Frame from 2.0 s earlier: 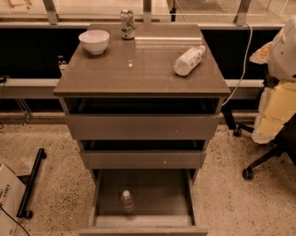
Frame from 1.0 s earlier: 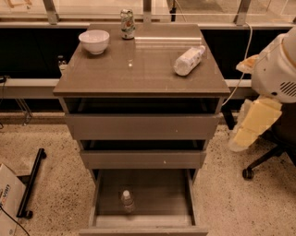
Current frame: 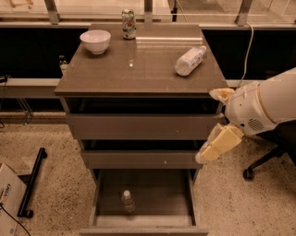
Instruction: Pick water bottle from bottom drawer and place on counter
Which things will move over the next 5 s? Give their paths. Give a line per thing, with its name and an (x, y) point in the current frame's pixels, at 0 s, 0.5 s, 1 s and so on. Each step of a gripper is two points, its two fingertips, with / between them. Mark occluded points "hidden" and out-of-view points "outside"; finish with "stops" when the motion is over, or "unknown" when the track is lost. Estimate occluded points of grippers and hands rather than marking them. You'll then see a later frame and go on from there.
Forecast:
robot gripper: (210, 93)/(197, 160) (206, 100)/(195, 161) (200, 110)/(189, 167) (194, 120)/(184, 174) (190, 127)/(181, 179) (188, 132)/(179, 182) (187, 133)/(177, 184) (185, 141)/(174, 191) (185, 145)/(173, 194) (182, 147)/(171, 194) (177, 150)/(166, 194)

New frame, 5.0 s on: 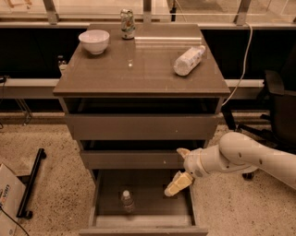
robot gripper: (177, 150)/(166, 194) (171, 157)/(159, 198) (165, 162)/(154, 201) (163, 165)/(150, 203) (158, 169)/(145, 206) (153, 172)/(141, 207) (148, 175)/(137, 208) (144, 176)/(132, 208) (139, 177)/(127, 207) (135, 181)/(123, 208) (130, 185)/(119, 209)

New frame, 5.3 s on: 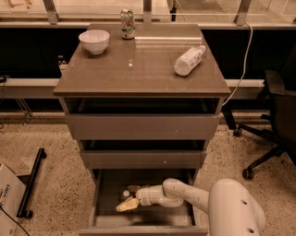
clear water bottle with white cap: (128, 201) (130, 201) (133, 201) (135, 199) (139, 193) (145, 185) (153, 175) (159, 162) (163, 148) (164, 148) (164, 143)
robot gripper: (128, 187)/(117, 210) (128, 188)/(120, 206) (129, 189)/(123, 201) (131, 187)/(126, 197) (135, 180)/(131, 190) (139, 173)/(137, 185) (146, 164)/(146, 177) (152, 152)/(153, 167) (155, 138)/(157, 154) (155, 138)/(158, 155) (156, 135)/(160, 152)

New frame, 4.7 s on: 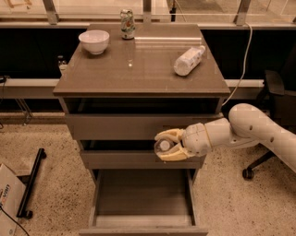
clear water bottle with white cap: (164, 147) (164, 141) (165, 134) (166, 122) (166, 102) (165, 83) (164, 72) (160, 66) (157, 63) (153, 60) (151, 58)
robot gripper: (155, 138)/(158, 155) (156, 134)/(160, 151) (156, 130)/(163, 147) (156, 120)/(165, 138) (155, 99)/(165, 119) (153, 79)/(161, 99) (152, 64)/(159, 84) (149, 60)/(155, 77) (146, 56)/(151, 72) (144, 51)/(147, 68) (142, 47)/(145, 65)

